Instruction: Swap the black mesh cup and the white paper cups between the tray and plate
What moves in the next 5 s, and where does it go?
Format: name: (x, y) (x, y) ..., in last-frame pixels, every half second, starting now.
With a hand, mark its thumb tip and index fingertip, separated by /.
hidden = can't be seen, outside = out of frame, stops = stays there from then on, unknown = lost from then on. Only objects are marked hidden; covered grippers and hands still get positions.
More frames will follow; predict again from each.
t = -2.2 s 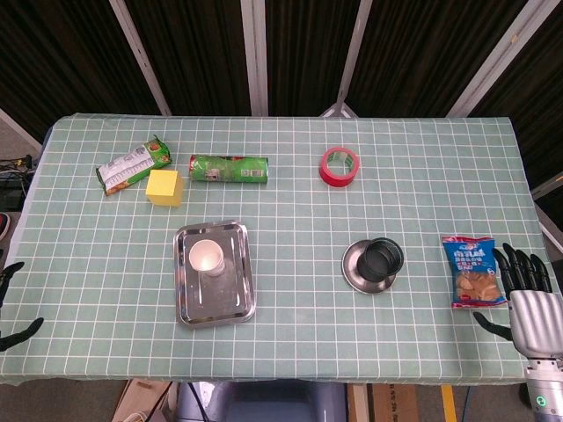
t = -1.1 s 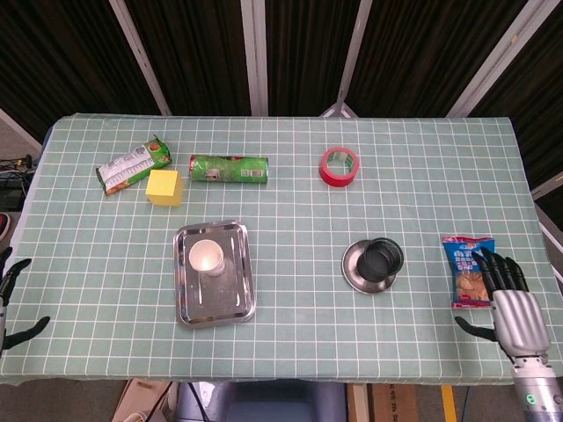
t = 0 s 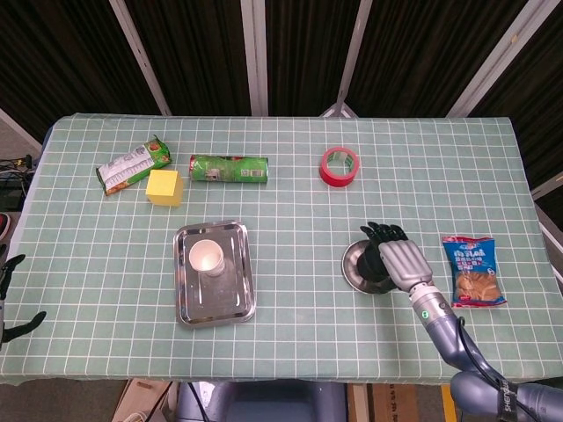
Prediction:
black mesh cup: (380, 260) (380, 260) (380, 260) (352, 247) (317, 231) (308, 238) stops
left robot hand: (45, 312)/(25, 256) (47, 312)/(27, 256) (50, 313)/(31, 257) (47, 311)/(27, 256) (41, 309)/(20, 254) (42, 309)/(20, 254) (53, 314)/(37, 256) (94, 303)/(99, 244) (149, 282)/(178, 228) (184, 278)/(214, 230) (196, 278)/(225, 234)
right robot hand: (373, 288)/(361, 228) (377, 286)/(369, 232) (383, 283)/(375, 236) (357, 269)/(348, 223) (324, 251)/(313, 206) (317, 257)/(301, 203) (364, 274)/(357, 212) (422, 297)/(429, 234) (470, 316)/(492, 254) (484, 314)/(512, 254) (482, 314)/(510, 254)

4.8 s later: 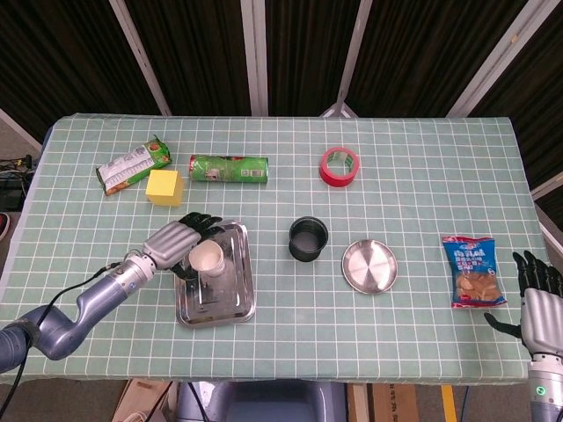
white paper cups: (208, 258) (208, 258) (207, 259) (212, 259) (232, 257) (266, 267) (293, 281) (304, 289) stops
left robot hand: (193, 277)/(223, 229) (201, 279)/(226, 240) (202, 276)/(223, 247) (210, 274)/(228, 249) (230, 273)/(250, 247) (264, 283)/(285, 259) (288, 296)/(311, 272) (289, 300)/(319, 268) (300, 285)/(330, 244) (301, 264)/(329, 218) (308, 264)/(333, 219)
right robot hand: (485, 314)/(514, 253) (479, 315)/(505, 255) (481, 314)/(510, 254) (484, 314)/(514, 255) (486, 312)/(518, 254) (489, 312)/(523, 253) (492, 311)/(527, 253) (493, 316)/(527, 257) (498, 317)/(534, 259) (505, 316)/(543, 260) (507, 317)/(546, 261)

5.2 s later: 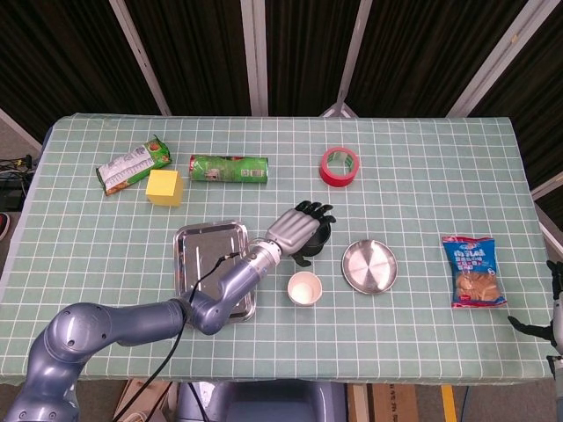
black mesh cup: (311, 234) (307, 234) (286, 232) (239, 240) (206, 264) stops
left robot hand: (311, 264)/(335, 220) (310, 258)/(332, 222) (290, 250)/(309, 218) (241, 257)/(262, 225) (206, 282)/(230, 249) (197, 288)/(221, 247) (155, 296)/(168, 245) (93, 309)/(88, 254) (79, 306)/(74, 251) (72, 301)/(65, 246) (69, 297)/(58, 243)
right robot hand: (508, 317)/(547, 261) (508, 318)/(547, 262) (507, 318)/(546, 263) (505, 318)/(544, 262) (504, 319)/(541, 263) (503, 320)/(540, 262) (468, 317)/(489, 255) (388, 312)/(379, 250) (335, 313)/(313, 255) (317, 310)/(296, 256) (310, 311)/(293, 275)

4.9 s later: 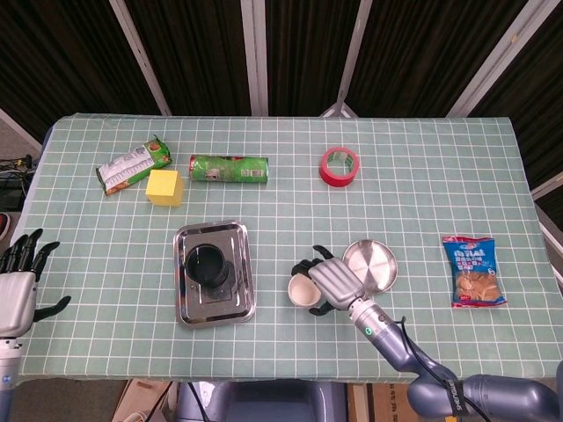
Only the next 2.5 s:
white paper cups: (304, 290) (316, 283) (354, 262) (378, 256) stops
right robot hand: (310, 310)/(293, 273) (318, 301)/(304, 266) (352, 279)/(345, 243) (376, 272)/(371, 237) (382, 278)/(373, 228) (422, 277)/(423, 213)

